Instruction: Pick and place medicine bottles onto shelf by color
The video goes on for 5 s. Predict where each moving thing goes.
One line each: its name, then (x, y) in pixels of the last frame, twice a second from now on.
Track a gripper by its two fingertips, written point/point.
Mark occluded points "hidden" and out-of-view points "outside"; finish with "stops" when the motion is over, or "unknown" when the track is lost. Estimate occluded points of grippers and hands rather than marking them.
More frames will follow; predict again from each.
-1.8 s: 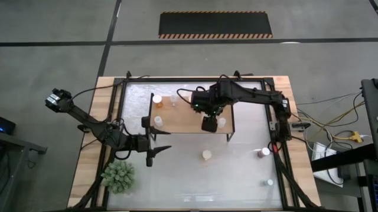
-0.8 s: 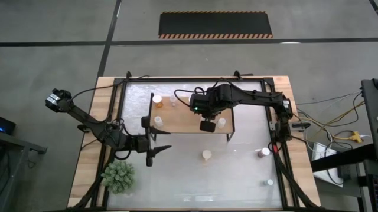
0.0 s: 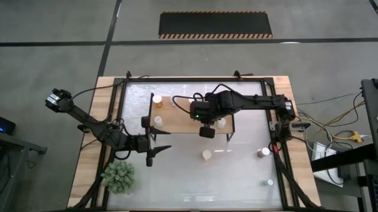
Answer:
robot's left gripper: (170, 134)/(171, 145) (170, 134)/(171, 145) (170, 134)/(171, 145) (171, 134)/(171, 145) (171, 134)/(171, 145) (171, 134)/(172, 145) (176, 138)/(177, 150) (182, 141)/(183, 152) (197, 152)/(198, 164) (208, 163)/(210, 174) (207, 159)/(210, 169)
robot's right gripper: (204, 118)/(204, 118) (204, 112)/(204, 112) (205, 122)/(205, 122) (206, 116)/(206, 116) (207, 119)/(207, 119) (205, 146)/(205, 146) (216, 148)/(216, 148) (222, 152)/(222, 152) (227, 157)/(227, 156) (235, 168)/(235, 168) (236, 170)/(236, 169)

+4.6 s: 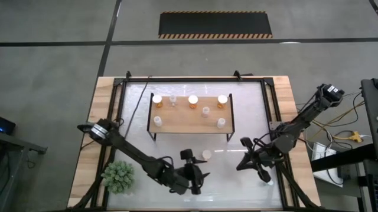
orange bottle with white cap: (207, 155) (207, 155) (207, 155) (207, 155) (207, 155) (207, 155) (207, 155) (208, 156) (200, 139) (190, 117) (189, 116)
robot's left gripper: (207, 162)/(210, 172) (206, 158)/(211, 168) (206, 150)/(212, 162) (205, 147)/(212, 159) (202, 147)/(209, 158) (203, 148)/(210, 158) (204, 149)/(208, 156) (205, 151)/(209, 157) (205, 139)/(210, 146) (187, 112)/(194, 117) (185, 113)/(192, 116)

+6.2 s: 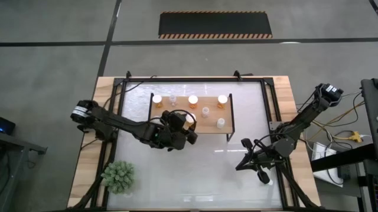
robot's left gripper: (187, 114)/(196, 121) (193, 128)/(196, 136) (188, 125)/(188, 125) (190, 122)/(190, 122) (192, 125)/(192, 125) (190, 165)/(190, 165) (178, 159)/(178, 159) (173, 152)/(173, 153) stops
robot's right gripper: (236, 170)/(236, 169) (236, 170)/(236, 169) (236, 170)/(236, 170) (236, 170)/(236, 170) (236, 170)/(236, 170) (236, 170)/(236, 170) (237, 160)/(237, 160) (262, 148)/(262, 148) (263, 153)/(265, 152) (260, 153)/(269, 149) (259, 154)/(267, 150)

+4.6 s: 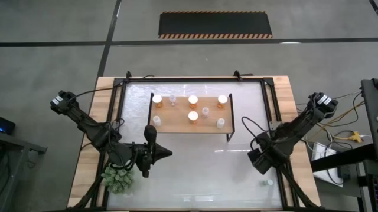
robot's left gripper: (172, 153)/(172, 153) (173, 153)/(173, 153) (173, 153)/(173, 153) (174, 154)/(174, 154) (174, 154)/(174, 154) (174, 154)/(174, 154) (174, 154)/(174, 154) (174, 154)/(174, 154) (175, 154)/(175, 154) (177, 156)/(177, 156) (192, 169)/(192, 169)
robot's right gripper: (260, 152)/(270, 148) (260, 153)/(266, 151) (255, 158)/(260, 155) (239, 164)/(243, 160) (215, 165)/(218, 159) (206, 163)/(208, 156) (206, 163)/(208, 156) (206, 166)/(209, 158) (208, 165)/(210, 155) (218, 158)/(219, 150) (220, 171)/(218, 162)

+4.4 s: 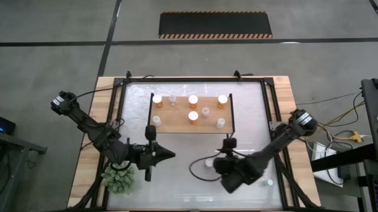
purple bottle with white cap: (209, 163) (209, 163) (209, 163) (209, 163) (209, 163) (209, 163) (209, 163) (209, 163) (209, 163) (205, 162) (197, 152)
robot's left gripper: (176, 154)/(176, 155) (189, 167)/(189, 167) (198, 173)/(198, 173) (210, 175)/(210, 177) (218, 165)/(219, 177) (211, 156)/(213, 168) (210, 157)/(212, 168) (209, 157)/(211, 168) (210, 158)/(211, 167) (210, 162)/(211, 168) (191, 141)/(195, 148)
robot's right gripper: (217, 159)/(218, 150) (216, 168)/(215, 159) (228, 163)/(226, 156) (233, 164)/(232, 158) (234, 166)/(233, 161) stops

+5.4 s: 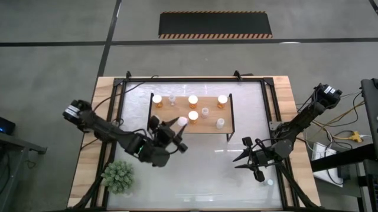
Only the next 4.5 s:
purple bottle with white cap: (182, 122) (177, 117) (175, 119) (172, 121) (173, 120) stops
robot's left gripper: (180, 118)/(186, 123) (175, 113)/(180, 117) (169, 114)/(173, 119) (171, 117)/(176, 122) (170, 115)/(175, 120) (172, 116)/(177, 121) (172, 113)/(177, 117) stops

